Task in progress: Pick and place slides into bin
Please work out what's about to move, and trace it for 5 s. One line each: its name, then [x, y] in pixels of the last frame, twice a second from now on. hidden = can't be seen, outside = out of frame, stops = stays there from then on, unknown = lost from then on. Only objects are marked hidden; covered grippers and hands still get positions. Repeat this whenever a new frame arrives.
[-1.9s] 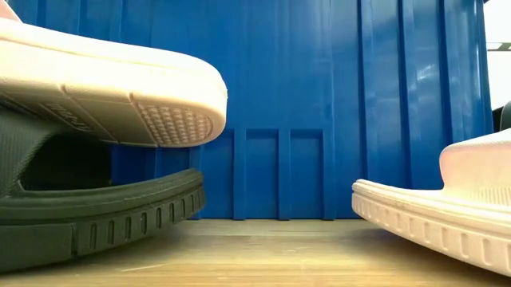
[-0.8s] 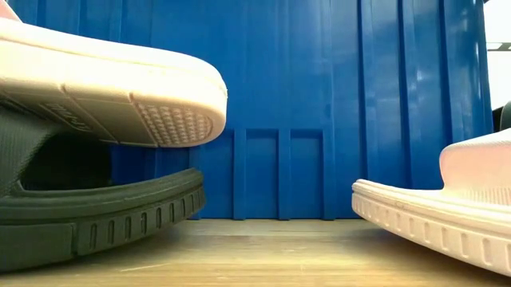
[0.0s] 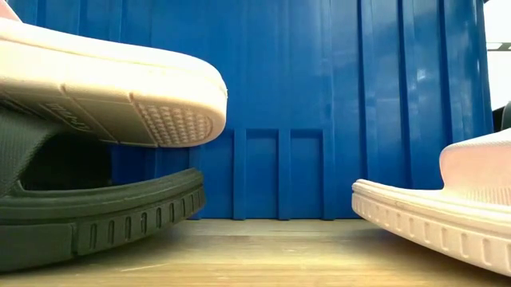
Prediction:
black slide sandal: [507, 118] [505, 92] [501, 56] [500, 29] hidden hidden hidden hidden hidden hidden hidden

